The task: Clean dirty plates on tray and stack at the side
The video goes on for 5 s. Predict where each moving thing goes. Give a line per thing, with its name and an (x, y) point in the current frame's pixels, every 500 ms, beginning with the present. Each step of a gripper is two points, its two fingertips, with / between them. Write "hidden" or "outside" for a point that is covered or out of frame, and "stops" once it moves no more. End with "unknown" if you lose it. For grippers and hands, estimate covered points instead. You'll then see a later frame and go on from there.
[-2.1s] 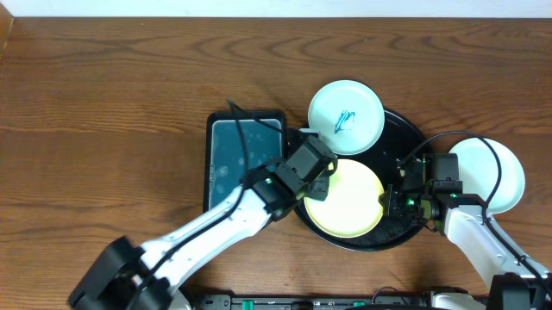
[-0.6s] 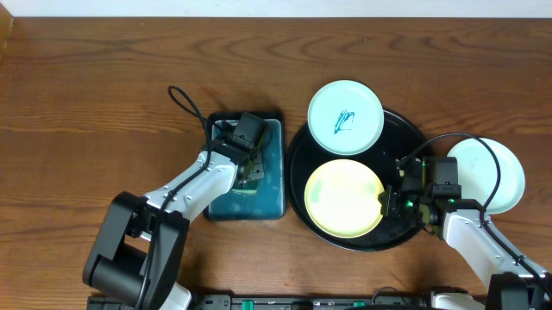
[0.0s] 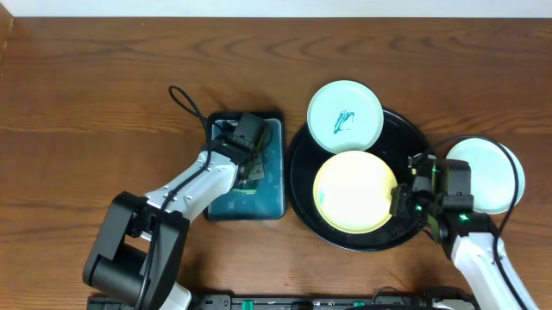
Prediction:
yellow plate: (354, 192) (381, 177) (395, 171) (409, 163) (390, 153) (364, 154) (356, 169) stops
robot's right gripper: (394, 191)/(394, 191) (423, 179)/(423, 179) (439, 173)/(439, 173) (453, 163)/(453, 163) (429, 139)/(429, 139) (392, 134)/(392, 134) (373, 142)/(373, 142) stops

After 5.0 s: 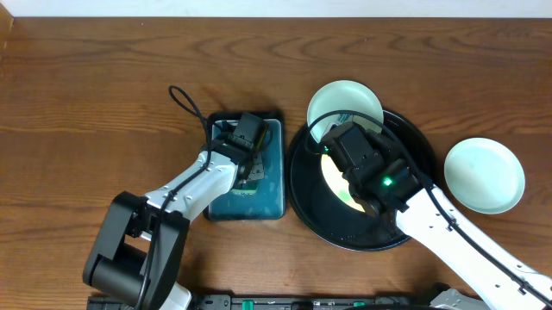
yellow plate: (357, 171) (378, 140) (386, 138) (373, 138) (413, 138) (453, 138) (499, 162) (490, 173) (484, 175) stops
robot's right gripper: (373, 144)/(373, 144) (389, 120)/(389, 120) (401, 116)/(401, 116) (389, 121)/(389, 121) (428, 133)/(428, 133) (485, 155)/(485, 155) (527, 195)/(527, 195) (519, 199)/(522, 205) (510, 187)/(513, 196) (483, 161)/(491, 173) (445, 137)/(457, 144)

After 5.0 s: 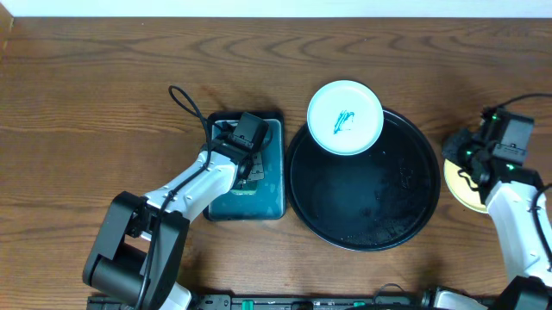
pale blue plate: (346, 117) (346, 117) (346, 117) (346, 117) (345, 120) (346, 152) (342, 164) stops
robot's right gripper: (445, 137)/(457, 144) (412, 123)/(429, 127) (396, 106)/(415, 106) (378, 115)/(391, 116) (380, 124)/(380, 124) (383, 156)/(383, 156) (377, 170)/(386, 172) (378, 158)/(380, 158) (378, 164)/(378, 164) (375, 170)/(376, 170) (375, 169)/(375, 169)

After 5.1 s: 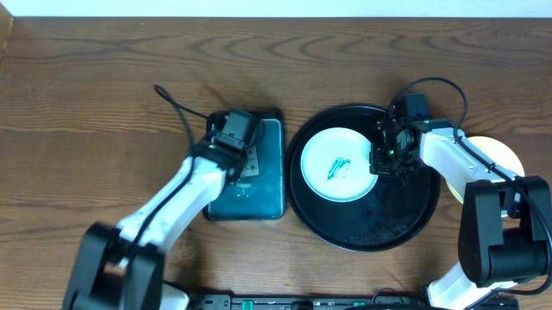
green and yellow sponge: (242, 175) (236, 127) (238, 115) (238, 115) hidden hidden hidden hidden hidden hidden hidden
robot's left gripper: (236, 158)/(238, 157) (231, 138)/(233, 138) (233, 129)/(235, 128) (233, 129)/(235, 128) (225, 130)/(227, 130) (232, 129)/(235, 129) (233, 131)/(236, 131) stops

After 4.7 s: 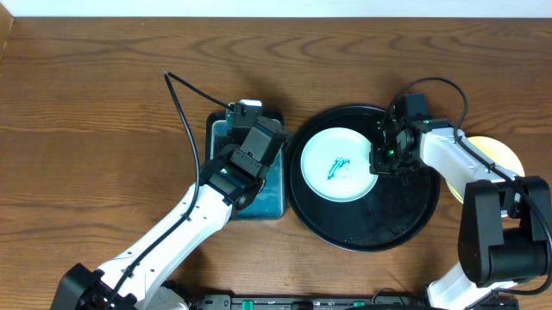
green and yellow sponge: hidden hidden (251, 158) (294, 159) (325, 165) (333, 176) (333, 173) (338, 167) (334, 171) (329, 164) (334, 166)
robot's left gripper: (233, 132)/(236, 132) (232, 135)/(234, 135) (239, 149)/(241, 149) (283, 129)/(285, 128) (333, 151)/(335, 151) (335, 163)/(337, 164) (329, 164)/(331, 165) (341, 148)/(343, 148) (324, 168)/(326, 168) (328, 149)/(331, 149) (342, 134)/(345, 134)

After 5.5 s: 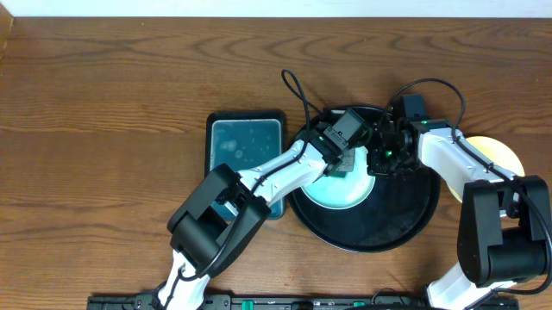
green and yellow sponge: (338, 167) (333, 168) (328, 172) (330, 186) (338, 178) (318, 165) (309, 164) (257, 157) (239, 170) (232, 176) (225, 171)
rectangular water basin: (245, 165) (245, 165) (245, 165) (245, 165) (245, 165) (245, 165) (245, 165) (245, 165) (245, 165) (239, 162) (231, 158)
robot's left gripper: (331, 157)/(333, 157) (322, 162)/(324, 163) (327, 161)/(329, 161) (331, 163)/(334, 164) (336, 173)/(338, 173) (313, 152)/(315, 152) (304, 150)/(306, 150) (252, 141)/(254, 140) (236, 158)/(238, 158) (225, 164)/(227, 163) (223, 160)/(225, 160)

